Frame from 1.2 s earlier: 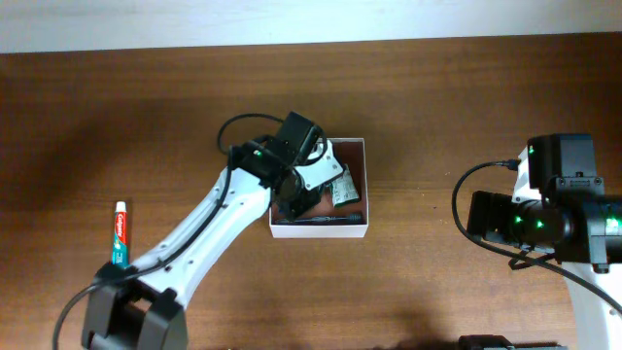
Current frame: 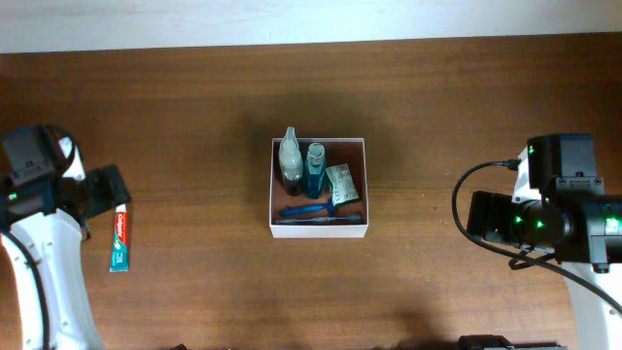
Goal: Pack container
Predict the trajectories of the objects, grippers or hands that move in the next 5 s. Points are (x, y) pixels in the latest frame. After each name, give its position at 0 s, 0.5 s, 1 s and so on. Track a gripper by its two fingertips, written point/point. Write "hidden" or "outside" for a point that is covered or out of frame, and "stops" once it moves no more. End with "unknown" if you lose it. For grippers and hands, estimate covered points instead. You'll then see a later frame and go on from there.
Colgate toothpaste tube: (120, 237) (120, 237) (121, 235) (128, 232) (166, 227) (227, 218) (288, 209) (318, 206) stops
robot's left gripper: (65, 213)/(118, 191) (99, 236)/(142, 214) (118, 243)/(147, 228) (131, 236)/(137, 233) (141, 207)/(142, 206) (276, 157)/(278, 159) (320, 195)/(321, 198) (277, 147)/(312, 186) (144, 135)/(199, 132) (143, 150)/(199, 150) (150, 232)/(204, 228)
robot's right gripper: (471, 218)/(526, 229) (471, 218)/(526, 229) (471, 218)/(526, 229) (471, 218)/(526, 229) (471, 218)/(527, 229) (471, 218)/(526, 229) (470, 218)/(526, 229) (465, 212)/(523, 224) (444, 143)/(494, 153) (452, 152)/(506, 157) (455, 236)/(510, 238)

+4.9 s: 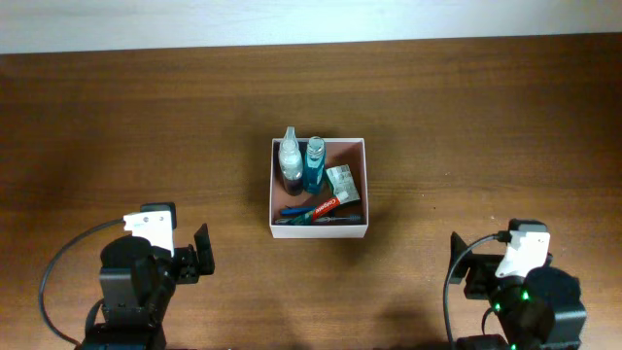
robot's left gripper: (150, 231)/(204, 227) (150, 232)/(204, 228) (150, 232)/(205, 228) (150, 232)/(205, 228) (150, 232)/(205, 228) (149, 232)/(204, 228) (150, 241)/(204, 238) (163, 220)/(216, 221) stops
robot's right gripper: (454, 235)/(509, 238) (455, 236)/(511, 238) (443, 236)/(497, 232) (428, 215)/(478, 209) stops

